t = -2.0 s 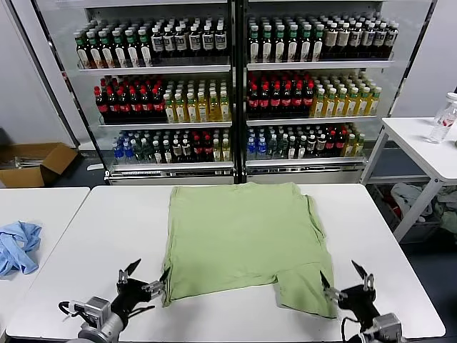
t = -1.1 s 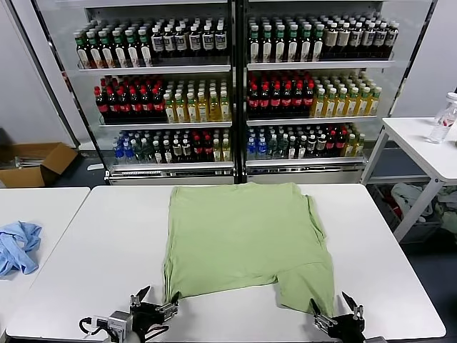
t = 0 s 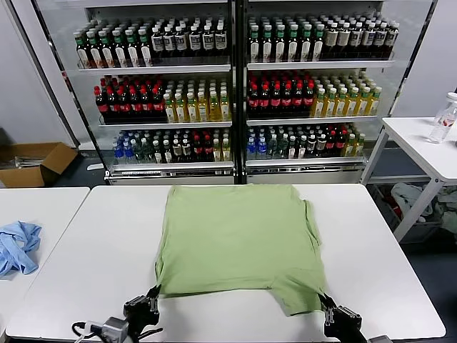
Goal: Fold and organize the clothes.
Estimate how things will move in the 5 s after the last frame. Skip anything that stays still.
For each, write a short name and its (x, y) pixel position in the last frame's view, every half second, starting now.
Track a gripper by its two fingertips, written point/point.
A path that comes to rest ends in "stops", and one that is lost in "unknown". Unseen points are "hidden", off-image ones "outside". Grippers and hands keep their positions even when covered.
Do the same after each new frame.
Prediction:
light green polo shirt: (240, 240) (236, 240) (233, 239) (232, 236) (233, 235) (233, 235) (232, 235) (232, 237) (232, 243) (229, 257) (227, 263)
robot's left gripper: (153, 287)/(155, 287) (137, 298)/(139, 299) (146, 259)/(147, 260) (155, 241)/(156, 241) (148, 233)/(161, 235) (135, 252)/(162, 257) (137, 263)/(152, 265) (147, 268)/(149, 268) (149, 274)/(150, 274) (136, 298)/(139, 299) (121, 279)/(140, 287)
robot's right gripper: (320, 302)/(318, 302) (318, 285)/(315, 286) (311, 253)/(309, 254) (306, 241)/(304, 241) (316, 238)/(301, 241) (330, 261)/(302, 265) (319, 266)/(300, 268) (307, 268)/(304, 268) (313, 274)/(311, 274) (317, 289)/(314, 290) (340, 261)/(318, 265)

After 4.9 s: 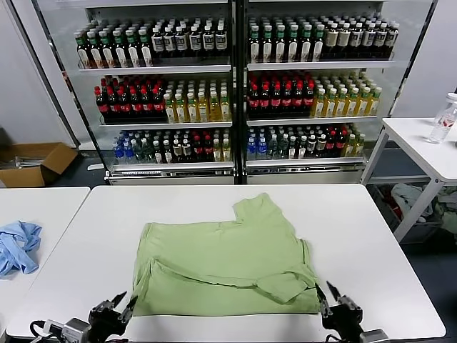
light green polo shirt: (227, 263) (227, 263) (227, 263) (227, 263) (227, 263) (227, 263) (226, 265) (224, 267) (224, 274) (224, 282) (224, 282)
robot's left gripper: (123, 287)/(138, 293) (124, 250)/(153, 260) (131, 227)/(156, 233) (131, 221)/(154, 227) (134, 218)/(157, 223) (143, 222)/(154, 225) (152, 224)/(153, 225) (148, 226)/(149, 226) (141, 245)/(142, 245) (139, 257)/(142, 258) (125, 254)/(145, 260)
robot's right gripper: (336, 269)/(318, 272) (339, 224)/(308, 228) (309, 198)/(283, 202) (287, 190)/(264, 193) (276, 194)/(255, 196) (270, 198)/(257, 198) (265, 198)/(263, 198) (280, 208)/(279, 209) (293, 236)/(291, 237) (301, 258)/(296, 259) (313, 258)/(289, 262)

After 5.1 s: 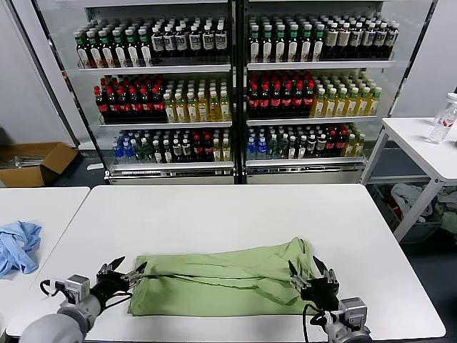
light green polo shirt: (224, 282) (224, 282) (204, 280) (180, 276) (155, 273) (170, 273) (173, 274) (173, 274) (174, 274) (148, 268) (105, 255)
robot's left gripper: (122, 257)/(146, 262) (126, 274)/(150, 272) (141, 276)/(148, 275) (116, 260)/(117, 260) (72, 240)/(74, 240) (179, 244)/(183, 244) (158, 235)/(178, 235) (117, 262)/(145, 262) (131, 270)/(143, 268) (114, 257)/(116, 257) (84, 226)/(86, 226)
robot's right gripper: (315, 259)/(288, 264) (318, 266)/(287, 272) (320, 272)/(289, 278) (325, 269)/(294, 275) (327, 262)/(296, 267) (331, 261)/(298, 266) (329, 261)/(297, 265) (328, 259)/(296, 264) (327, 258)/(295, 264) (328, 253)/(296, 259) (327, 252)/(295, 258)

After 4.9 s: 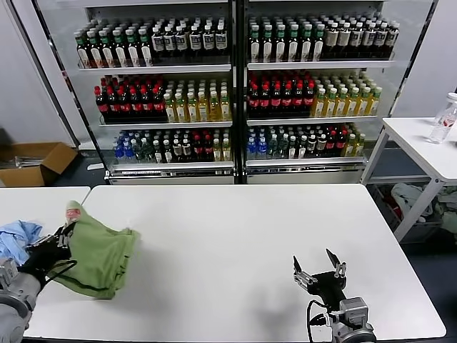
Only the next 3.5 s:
light green polo shirt: (94, 254) (149, 256) (188, 262) (195, 264) (192, 264) (203, 262) (218, 260) (233, 257)
robot's left gripper: (72, 223)/(74, 224) (181, 241)/(183, 241) (197, 225)/(209, 225) (113, 221)/(143, 225) (102, 222)/(133, 227) (99, 223)/(130, 228) (104, 220)/(134, 225) (114, 211)/(145, 219)
robot's right gripper: (326, 251)/(295, 257) (328, 253)/(296, 259) (306, 241)/(277, 248) (253, 250)/(228, 255) (238, 256)/(228, 258) (251, 240)/(249, 241) (282, 234)/(274, 235) (313, 215)/(287, 220)

